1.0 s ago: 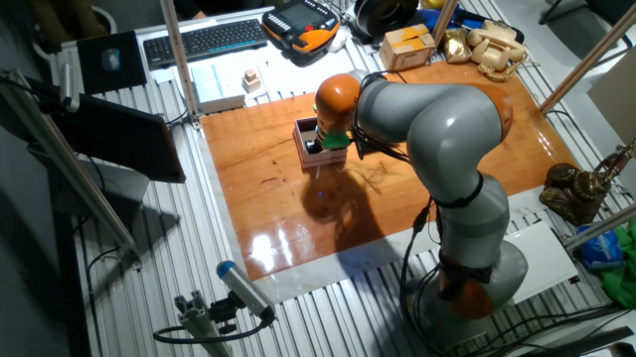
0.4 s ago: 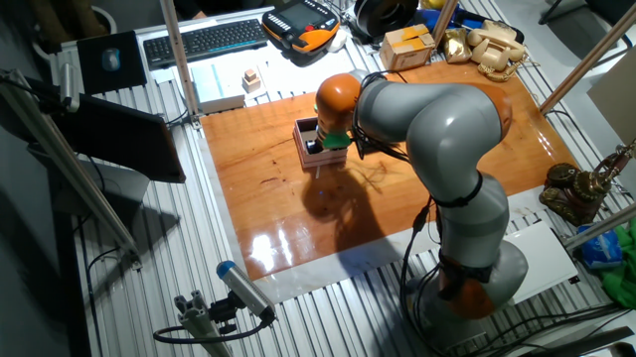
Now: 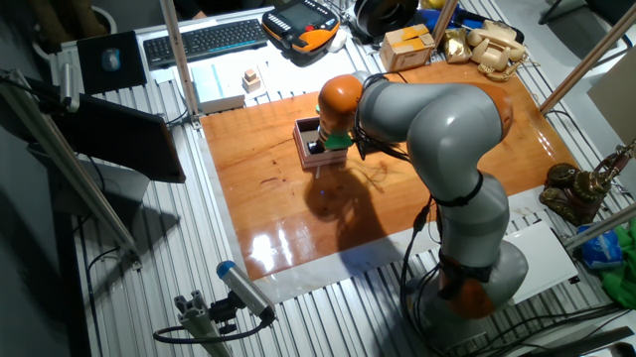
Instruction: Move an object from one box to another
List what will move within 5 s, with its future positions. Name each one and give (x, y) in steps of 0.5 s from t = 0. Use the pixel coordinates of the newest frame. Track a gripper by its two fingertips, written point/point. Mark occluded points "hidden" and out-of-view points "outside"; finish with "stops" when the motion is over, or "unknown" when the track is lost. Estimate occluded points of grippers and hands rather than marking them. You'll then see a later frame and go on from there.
small wooden cube: hidden hidden (324, 151) (328, 144) (335, 133) (343, 125) (350, 122) (351, 121) (353, 120) (365, 114) (374, 113)
gripper: (317, 154)/(331, 153) (321, 155)/(326, 154) (321, 153)/(326, 152) (324, 145)/(329, 145) (332, 131)/(337, 130) (342, 123)/(347, 122) (349, 121)/(354, 120) (349, 121)/(355, 120) (351, 120)/(357, 118) (361, 113)/(366, 112) (370, 113)/(375, 112)

